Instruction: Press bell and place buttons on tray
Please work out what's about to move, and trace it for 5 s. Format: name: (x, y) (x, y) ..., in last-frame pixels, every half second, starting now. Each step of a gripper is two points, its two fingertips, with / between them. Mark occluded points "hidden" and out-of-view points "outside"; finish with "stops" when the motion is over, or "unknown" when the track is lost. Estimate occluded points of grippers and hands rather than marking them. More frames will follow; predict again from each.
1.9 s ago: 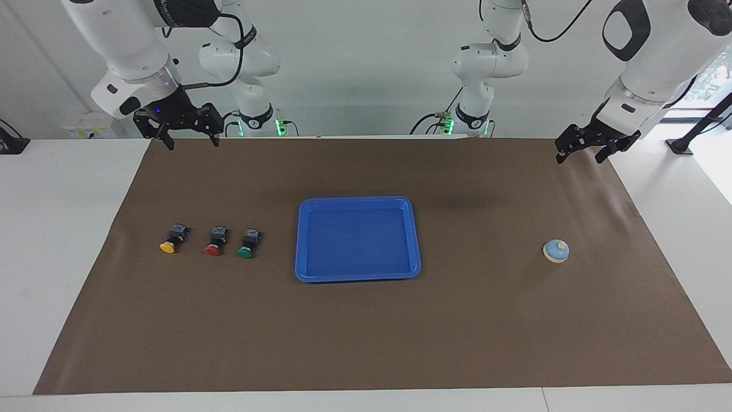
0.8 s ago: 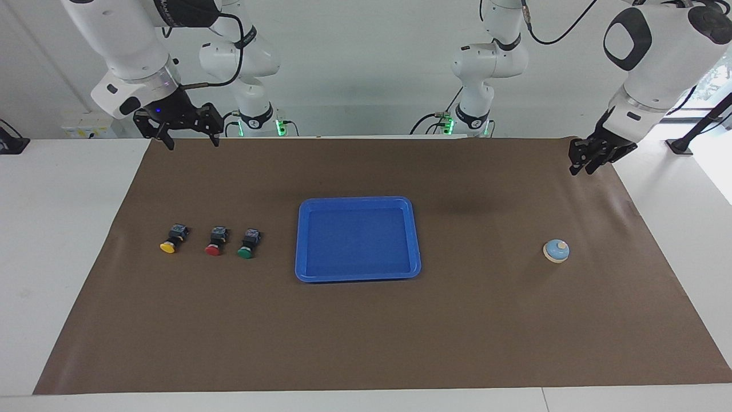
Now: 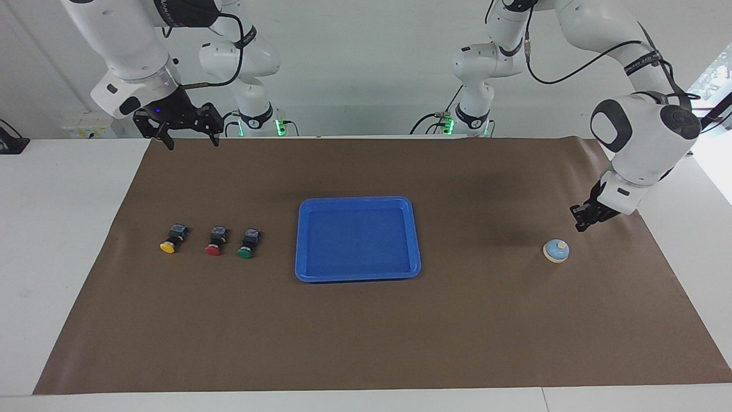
green push button: (248, 243) (248, 243) (248, 243) (248, 243) (248, 243) (248, 243) (248, 243) (248, 243) (248, 243) (254, 237) (291, 225)
robot's left gripper: (586, 226)/(586, 226) (579, 237)/(579, 237) (569, 241)/(569, 241) (580, 216)/(590, 215) (573, 150)/(608, 148) (570, 152)/(604, 150) (569, 152)/(604, 150) (560, 153)/(597, 152) stops
robot's right gripper: (173, 146)/(215, 143) (173, 146)/(215, 143) (172, 146)/(214, 143) (172, 146)/(214, 143) (178, 157)/(219, 154) (224, 202)/(259, 201) (239, 226)/(271, 225) (237, 230)/(267, 233) (243, 238)/(265, 240) (251, 232)/(264, 233) (300, 216)/(314, 217)

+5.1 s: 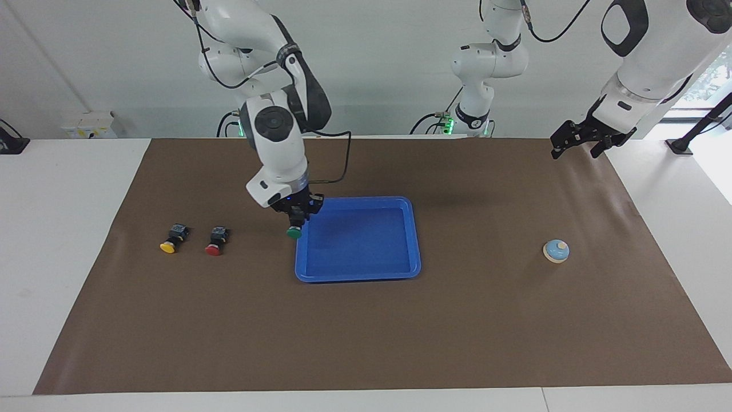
green push button: (297, 223) (321, 237) stops
red push button: (216, 240) (216, 240) (216, 240) (216, 240) (216, 240) (216, 240) (218, 240) (225, 238) (281, 225) (331, 228) (345, 235)
robot's right gripper: (308, 215)/(323, 216) (317, 232)/(330, 233) (303, 233)/(326, 236) (231, 222)/(264, 225) (193, 229)/(224, 232) (192, 233)/(222, 235) (201, 237)/(228, 238) (218, 237)/(232, 238) (277, 222)/(292, 222) (332, 226)/(346, 225) (341, 237)/(354, 236)

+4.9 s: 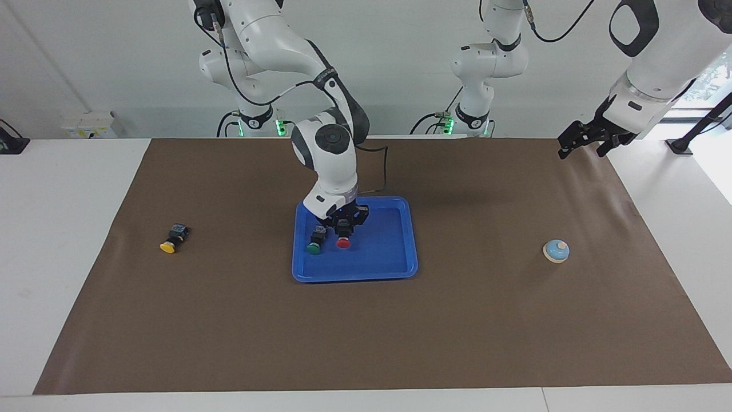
yellow push button: (174, 238) (174, 238) (174, 238) (174, 238) (174, 238) (174, 238) (174, 238) (189, 238) (231, 233) (317, 215) (370, 233)
robot's right gripper: (340, 236)/(353, 235) (335, 235)/(359, 235) (271, 220)/(305, 223) (173, 226)/(207, 227) (147, 230)/(179, 231) (155, 231)/(187, 231) (165, 234)/(182, 235) (175, 236)/(189, 236) (258, 222)/(273, 222) (347, 209)/(361, 210) (369, 231)/(383, 231)

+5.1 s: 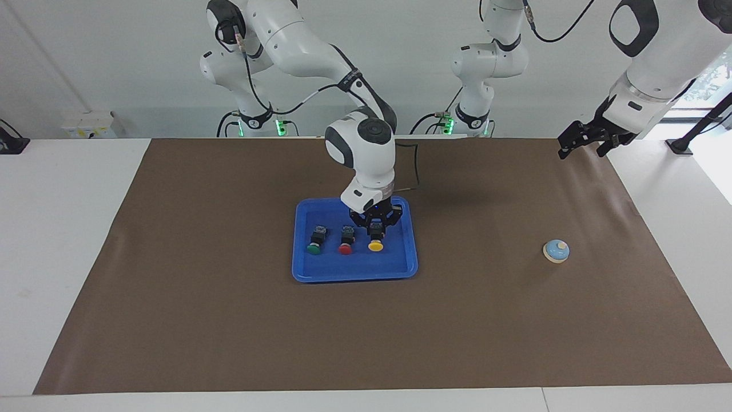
robot's left gripper: (567, 154)/(602, 151) (567, 154)/(602, 151) (567, 154)/(602, 151) (567, 154)/(602, 151) (567, 154)/(602, 151) (567, 154)/(602, 151) (567, 154)/(602, 151) (567, 154)/(603, 150) (579, 167)/(599, 164) (588, 214)/(589, 214) (576, 240)/(577, 240)
robot's right gripper: (370, 233)/(383, 233) (365, 237)/(385, 237) (301, 216)/(334, 221) (218, 179)/(256, 175) (168, 135)/(209, 131) (173, 142)/(216, 137) stops

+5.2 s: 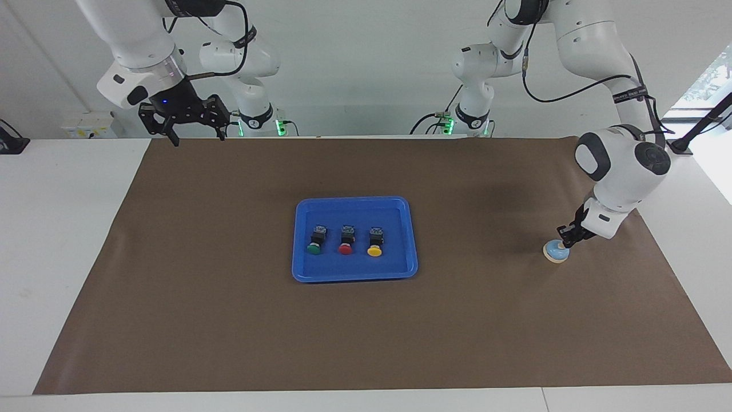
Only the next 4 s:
robot's left gripper: (571, 244)/(571, 244) (575, 236)/(579, 236) (559, 176)/(592, 173) (560, 154)/(594, 152) (558, 159)/(593, 156) (560, 159)/(595, 156) (561, 161)/(596, 158) stops
robot's right gripper: (178, 142)/(221, 137) (178, 142)/(221, 137) (178, 142)/(221, 137) (197, 140)/(239, 133) (182, 140)/(224, 135) (176, 142)/(218, 138) stops

